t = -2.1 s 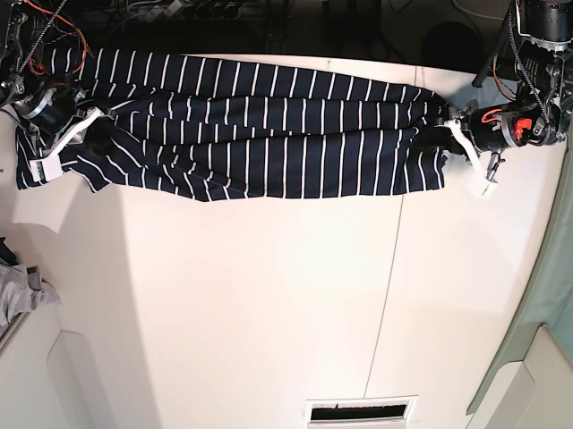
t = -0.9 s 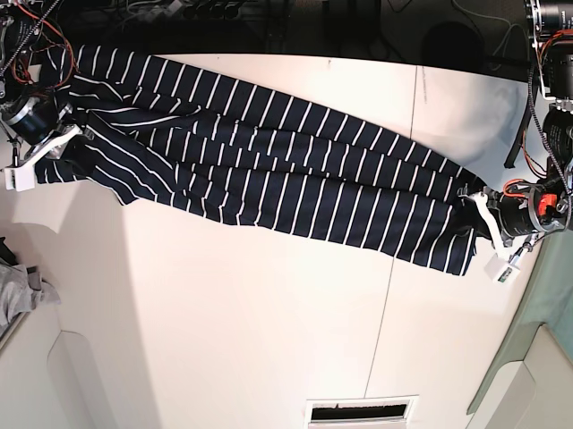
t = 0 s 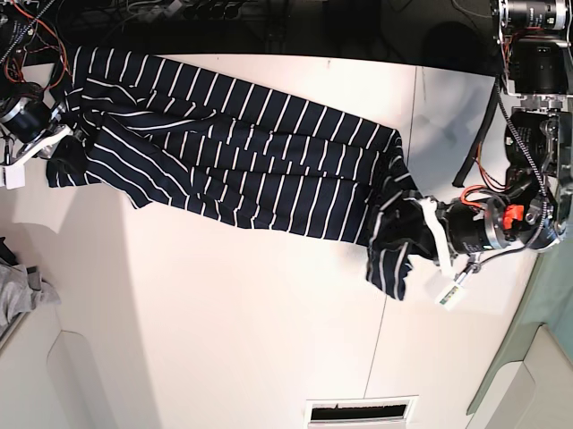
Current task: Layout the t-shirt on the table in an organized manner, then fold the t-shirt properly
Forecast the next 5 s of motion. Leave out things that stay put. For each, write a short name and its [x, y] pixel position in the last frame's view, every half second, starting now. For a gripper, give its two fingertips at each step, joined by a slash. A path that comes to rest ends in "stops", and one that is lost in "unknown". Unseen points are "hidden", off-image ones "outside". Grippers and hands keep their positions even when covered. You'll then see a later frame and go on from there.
navy striped t-shirt: [229, 159] [204, 141] [202, 139] [202, 140] [202, 141] [203, 142] [204, 143] [204, 143] [204, 143] [205, 143] [210, 146]
robot's left gripper: [377, 245]/[374, 242] [267, 185]/[265, 181] [255, 201]/[240, 178] [266, 212]/[251, 192] [318, 184]/[317, 183] [283, 178]/[282, 178] [218, 137]/[218, 136] [216, 135]/[215, 135] [215, 138]/[214, 137] [218, 143]/[217, 142] [217, 145]/[216, 144]
robot's right gripper: [81, 182]/[81, 182] [81, 181]/[81, 181] [75, 185]/[53, 181] [55, 156]/[32, 149] [63, 143]/[44, 133] [63, 144]/[45, 134] [67, 145]/[50, 133] [93, 146]/[78, 133] [71, 141]/[54, 130] [74, 143]/[60, 132] [100, 142]/[86, 131]

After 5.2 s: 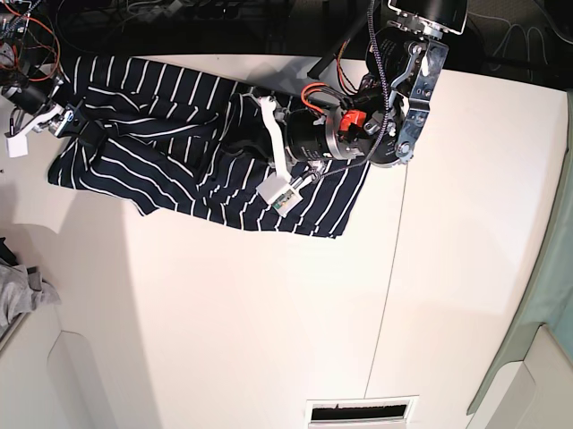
navy striped t-shirt: [211, 147] [197, 153] [182, 159] [220, 176] [254, 174] [254, 174] [254, 173] [254, 171] [257, 164] [258, 164] [259, 168]
robot's left gripper: [217, 145]/[217, 144] [216, 146]/[215, 145] [324, 194]/[323, 193] [320, 161]/[320, 161] [320, 161]/[319, 160] [338, 166]/[337, 166] [359, 169]/[358, 169] [360, 171]/[360, 171] [387, 190]/[387, 190] [335, 206]/[334, 205] [232, 133]/[232, 132]
robot's right gripper: [104, 147]/[89, 135] [103, 155]/[102, 154] [58, 173]/[57, 172] [151, 225]/[148, 225] [335, 172]/[302, 193] [376, 190]/[344, 212] [253, 262]/[253, 262] [293, 175]/[293, 175] [318, 201]/[318, 201] [249, 288]/[249, 288] [264, 244]/[264, 244]

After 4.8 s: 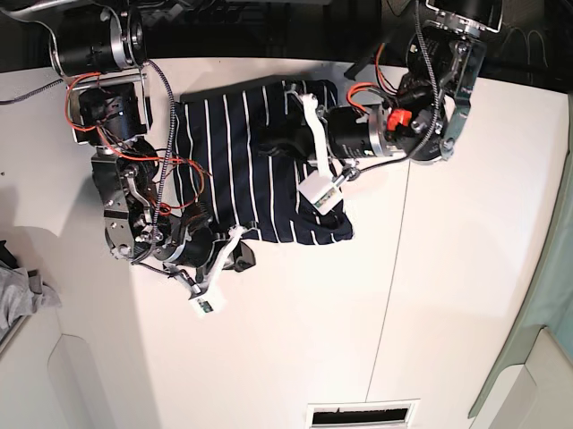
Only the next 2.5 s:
navy striped t-shirt: [259, 164] [259, 176] [273, 187] [280, 195] [278, 200] [278, 200]
robot's left gripper: [247, 142]/[246, 141] [257, 139]/[256, 139] [293, 216]/[292, 215] [289, 213]/[288, 212] [334, 242]/[333, 241] [427, 90]/[426, 90]
robot's right gripper: [252, 268]/[252, 268] [239, 236]/[239, 236] [241, 186]/[241, 186] [235, 199]/[235, 199] [209, 230]/[209, 230] [159, 122]/[159, 122]

